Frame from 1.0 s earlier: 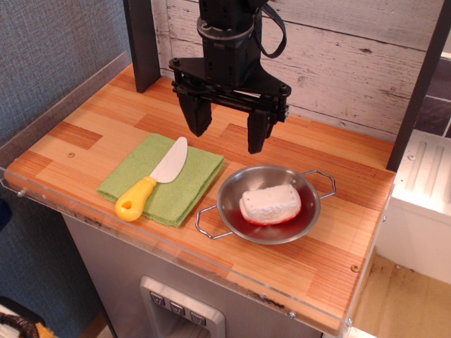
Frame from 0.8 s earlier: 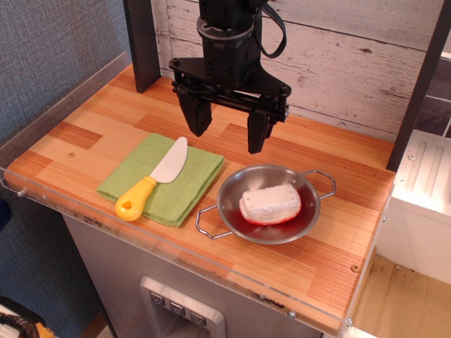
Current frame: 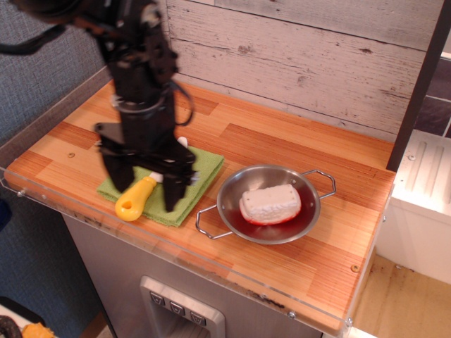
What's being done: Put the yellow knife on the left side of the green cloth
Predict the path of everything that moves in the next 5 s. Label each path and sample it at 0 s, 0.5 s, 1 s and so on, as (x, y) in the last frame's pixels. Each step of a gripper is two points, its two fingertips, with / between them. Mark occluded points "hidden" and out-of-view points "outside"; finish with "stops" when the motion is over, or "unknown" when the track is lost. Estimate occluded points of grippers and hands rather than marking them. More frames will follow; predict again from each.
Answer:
yellow-handled toy knife: (151, 180) (151, 180) (147, 178) (147, 180) (147, 180) (147, 181) (152, 182) (113, 125) (67, 154) (88, 147) (104, 132)
black robot gripper: (123, 192)/(171, 211) (121, 201)/(166, 222) (109, 213)/(153, 232) (100, 209)/(146, 229) (105, 211)/(151, 231) (114, 216)/(145, 230) (120, 218)/(148, 231) (73, 163)/(100, 178) (24, 185)/(45, 197) (45, 168)/(62, 182) (60, 149)/(75, 164)

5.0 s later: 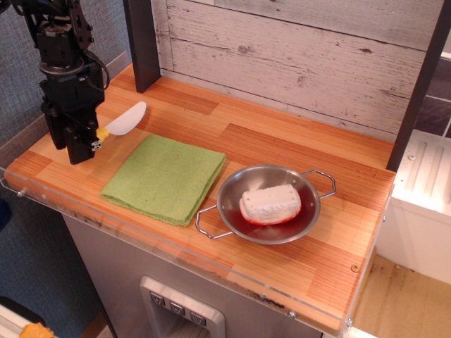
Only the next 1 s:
yellow-handled toy knife: (104, 132) (113, 143) (113, 143)
black robot gripper: (60, 149)/(75, 164) (56, 131)/(87, 155) (97, 115)/(147, 139)

